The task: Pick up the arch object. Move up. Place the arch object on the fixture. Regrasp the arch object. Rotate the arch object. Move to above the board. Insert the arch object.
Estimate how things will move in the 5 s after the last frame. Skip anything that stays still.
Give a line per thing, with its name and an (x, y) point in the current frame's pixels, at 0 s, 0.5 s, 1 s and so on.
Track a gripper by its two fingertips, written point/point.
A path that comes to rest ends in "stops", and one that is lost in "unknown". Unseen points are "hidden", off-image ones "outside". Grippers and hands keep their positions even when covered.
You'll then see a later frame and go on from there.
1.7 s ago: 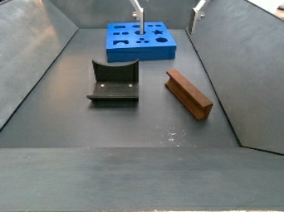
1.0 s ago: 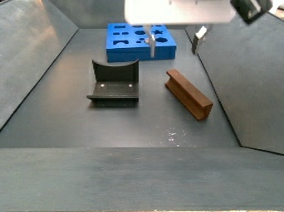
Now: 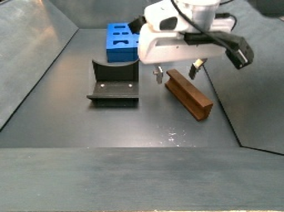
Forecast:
brown arch block: (189, 94) (191, 94) (192, 94) (195, 89) (199, 84) (202, 77) (206, 65) (210, 49) (213, 30) (196, 18) (176, 11)
gripper: (161, 82)/(189, 78) (170, 88)/(186, 85) (174, 87)/(186, 85) (176, 86)/(187, 83) (178, 82)/(190, 80) (180, 72)/(193, 69) (181, 61)/(194, 60) (184, 47)/(198, 45) (188, 29)/(202, 28) (173, 17)/(190, 18) (159, 13)/(175, 15)

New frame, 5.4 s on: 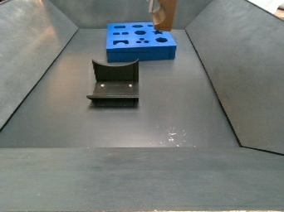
brown arch block: (165, 9) (150, 19) (128, 25) (116, 29) (117, 32) (117, 43) (116, 61) (115, 64) stops
gripper: (151, 11)/(167, 13) (137, 15)/(153, 17) (119, 16)/(135, 17) (107, 15)/(123, 15) (109, 13)/(125, 12) (110, 26)/(125, 26) (111, 51)/(125, 51) (100, 39)/(132, 39) (95, 11)/(131, 11) outside outside

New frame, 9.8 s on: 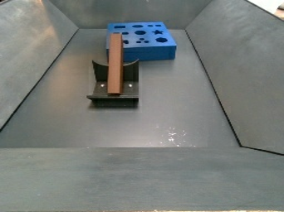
brown arch block: (115, 64) (115, 64) (115, 64) (115, 64) (113, 64) (124, 52) (137, 36) (155, 19) (177, 14) (185, 16) (183, 19)
gripper: outside outside (99, 22)/(134, 21) (99, 44)/(132, 42) (109, 54)/(124, 53) (118, 42)/(134, 41) (129, 21)/(147, 20) outside outside outside outside

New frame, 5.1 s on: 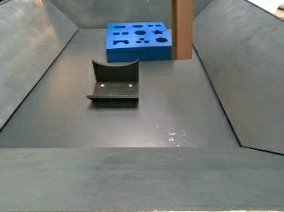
brown arch block: (182, 19) (180, 23) (178, 27) (175, 45) (173, 59) (173, 61) stops
gripper: outside outside (174, 2)/(192, 1) (169, 32)/(186, 32) (167, 49)/(182, 49) (158, 38)/(193, 39) (160, 18)/(199, 19) (161, 18)/(199, 24) (164, 17)/(196, 26) (169, 16)/(192, 27) (174, 16)/(186, 28)

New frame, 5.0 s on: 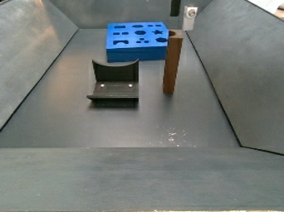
brown arch block: (173, 61) (173, 61) (173, 61) (171, 57) (171, 41) (172, 22) (173, 5) (169, 2) (163, 1) hidden hidden
gripper: (174, 16)/(186, 28) (176, 22)/(183, 35) (173, 40)/(179, 56) (173, 44)/(176, 51) (173, 25)/(175, 32) (174, 3)/(177, 9) outside outside outside outside outside

